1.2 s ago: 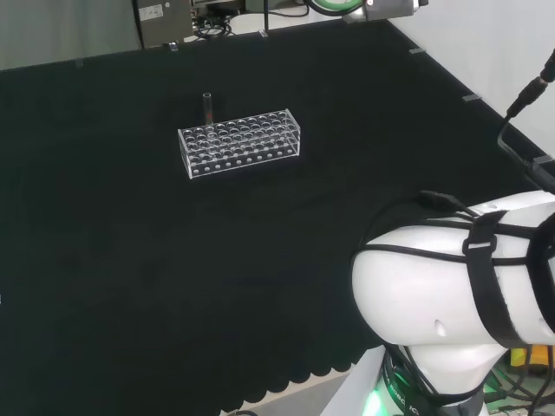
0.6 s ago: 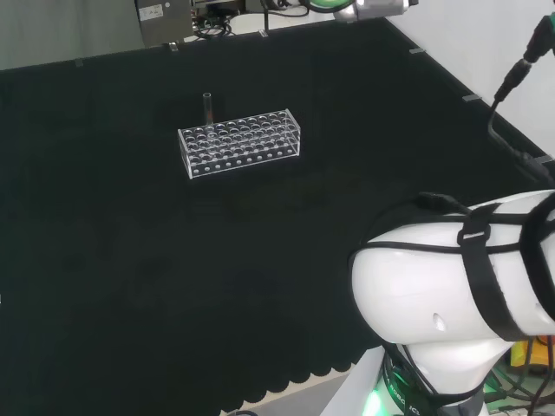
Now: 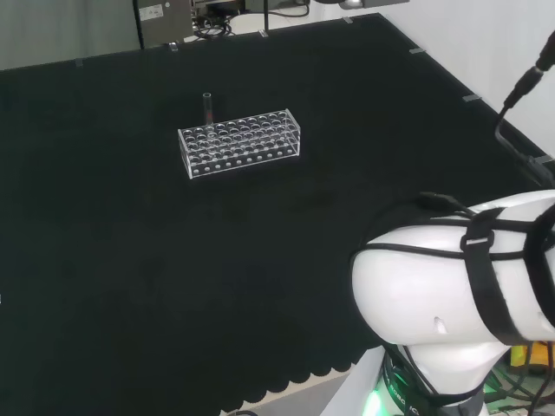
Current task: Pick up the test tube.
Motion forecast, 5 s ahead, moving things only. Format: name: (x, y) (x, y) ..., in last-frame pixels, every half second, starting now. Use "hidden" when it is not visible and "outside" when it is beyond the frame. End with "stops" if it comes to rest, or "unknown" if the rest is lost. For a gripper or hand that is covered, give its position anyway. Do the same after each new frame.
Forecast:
robot's hand: outside outside outside outside (203, 19) (192, 43) (192, 71) (197, 87) (203, 96) (207, 103) (205, 102)

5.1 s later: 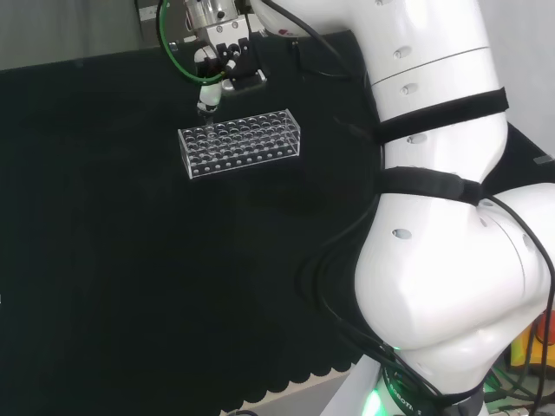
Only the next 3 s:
clear glass test tube: (209, 122) (209, 122) (208, 122) (209, 124) (208, 119) (208, 103) (209, 91)
robot's hand: (205, 102) (203, 101) (200, 103) (200, 105) (197, 100) (192, 84) (194, 62)

